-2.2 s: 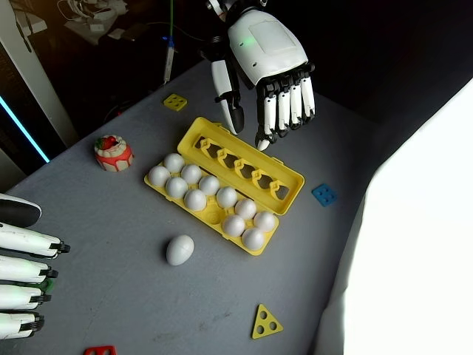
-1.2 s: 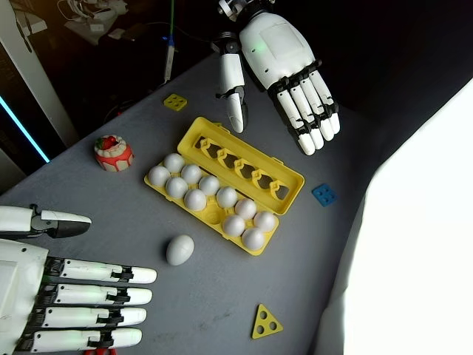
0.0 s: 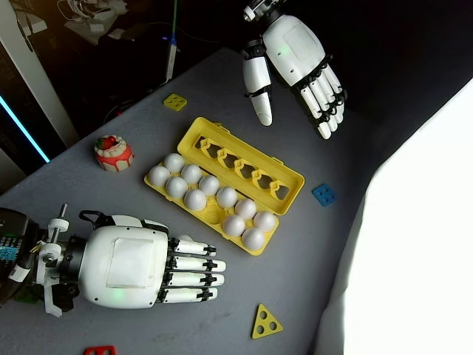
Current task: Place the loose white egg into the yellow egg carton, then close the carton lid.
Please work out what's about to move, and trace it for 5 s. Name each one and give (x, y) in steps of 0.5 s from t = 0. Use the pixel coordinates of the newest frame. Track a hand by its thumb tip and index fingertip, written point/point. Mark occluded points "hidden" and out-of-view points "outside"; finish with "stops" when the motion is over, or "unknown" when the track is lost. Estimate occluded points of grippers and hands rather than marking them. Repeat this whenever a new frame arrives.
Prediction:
white egg: (180, 250) (180, 250) (180, 250) (180, 250) hidden hidden hidden (200, 225) (208, 204) (213, 191) (216, 190)
left robot hand: (169, 231)/(215, 251) (171, 236)/(215, 256) (173, 234)/(217, 253) (176, 234)/(218, 252) (175, 241)/(213, 253) (176, 243)/(213, 253) (182, 236)/(219, 246) (192, 217)/(232, 226) (199, 194)/(240, 203) (205, 180)/(243, 191) (208, 177)/(245, 192)
right robot hand: (268, 124)/(327, 138) (267, 127)/(324, 141) (268, 129)/(327, 143) (267, 131)/(324, 146) (268, 131)/(324, 147) (266, 132)/(322, 148) (265, 133)/(320, 150) stops

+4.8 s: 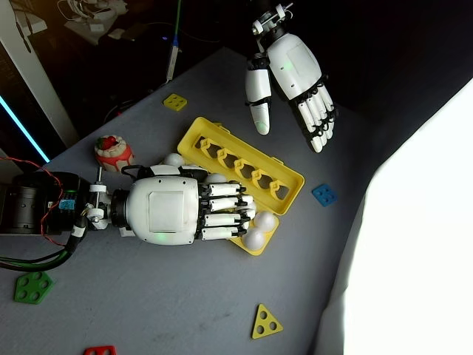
white egg: (215, 188) (216, 194) hidden hidden hidden (214, 212) stops
left robot hand: (207, 176)/(245, 189) (210, 180)/(246, 197) (214, 178)/(249, 198) (217, 176)/(253, 198) (202, 178)/(247, 208) (183, 182)/(240, 221) (143, 198)/(207, 253) (90, 222)/(157, 298) (83, 220)/(150, 291) (80, 216)/(148, 282) (84, 209)/(152, 272)
right robot hand: (264, 134)/(318, 152) (264, 134)/(318, 152) (264, 135)/(317, 153) (263, 136)/(316, 154) (263, 136)/(314, 154) (264, 137)/(311, 155) (268, 136)/(303, 155) (275, 135)/(290, 155) (275, 139)/(281, 159) (273, 143)/(273, 160) (268, 146)/(268, 159)

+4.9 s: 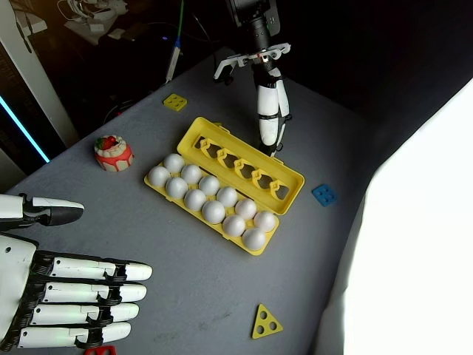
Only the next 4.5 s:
yellow egg carton: (224, 186) (224, 186) (223, 188) (222, 190) (220, 191) (216, 196) (213, 202) (211, 205) stops
left robot hand: (84, 209)/(152, 272) (84, 207)/(152, 270) (84, 206)/(152, 271) (84, 206)/(152, 271) (84, 206)/(152, 270) (84, 207)/(152, 271) (84, 207)/(151, 269) (84, 206)/(151, 269) (84, 206)/(151, 269) (84, 204)/(138, 259)
right robot hand: (268, 146)/(269, 159) (265, 148)/(265, 159) (264, 149)/(263, 161) (271, 146)/(268, 167) (270, 142)/(266, 173) (242, 144)/(242, 177) (203, 148)/(210, 180) (169, 153)/(181, 184) (164, 154)/(179, 185) (184, 150)/(205, 183)

